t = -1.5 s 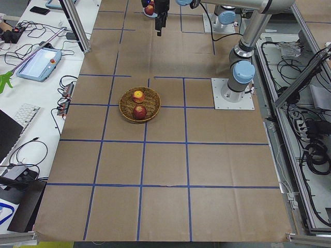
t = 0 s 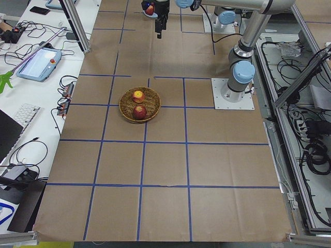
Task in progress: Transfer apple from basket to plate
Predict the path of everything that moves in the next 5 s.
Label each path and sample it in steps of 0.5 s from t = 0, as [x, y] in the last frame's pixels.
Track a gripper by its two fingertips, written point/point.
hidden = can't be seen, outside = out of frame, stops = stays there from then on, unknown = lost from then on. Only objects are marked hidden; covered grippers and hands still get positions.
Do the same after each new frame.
red-yellow apple: [138, 97] [138, 97] [138, 97] [138, 97] [138, 97] [138, 97] [138, 97] [138, 97] [138, 97] [138, 97] [135, 91]
robot's left gripper: [160, 39]/[164, 31] [158, 39]/[163, 31] [151, 49]/[157, 40] [144, 66]/[151, 57] [138, 82]/[145, 72] [135, 94]/[142, 85] [134, 100]/[142, 90] [136, 102]/[143, 92] [137, 103]/[144, 93] [138, 102]/[144, 95] [135, 98]/[139, 92]

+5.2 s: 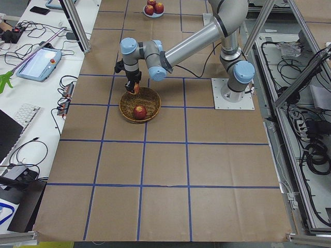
red-yellow apple: [133, 88] [138, 73] [142, 58] [145, 49] [144, 46] [144, 45] [146, 47] stops
robot's left gripper: [134, 93]/[138, 88] [136, 74]/[139, 69] [144, 59]/[145, 54] [146, 51]/[147, 46] [145, 47]/[146, 43] [147, 50]/[148, 46] [148, 51]/[150, 47] [148, 52]/[150, 46] [144, 47]/[146, 40] [143, 42]/[147, 34] [150, 42]/[154, 34]

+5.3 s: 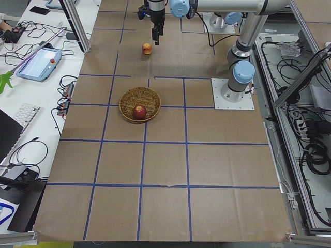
red-yellow apple: [147, 49] [147, 49] [147, 49] [146, 48] [146, 46] [143, 24] [147, 8] hidden hidden hidden hidden
robot's right gripper: [147, 13]/[148, 5] [143, 38]/[145, 30] [144, 50]/[145, 42] [146, 53]/[147, 45] [145, 50]/[146, 45] [143, 28]/[144, 24] [146, 6]/[146, 1] outside outside [153, 2]/outside [153, 3]/outside

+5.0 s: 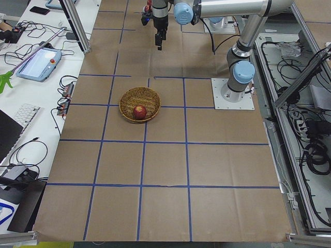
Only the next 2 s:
robot's right gripper: [153, 3]/outside outside outside outside outside

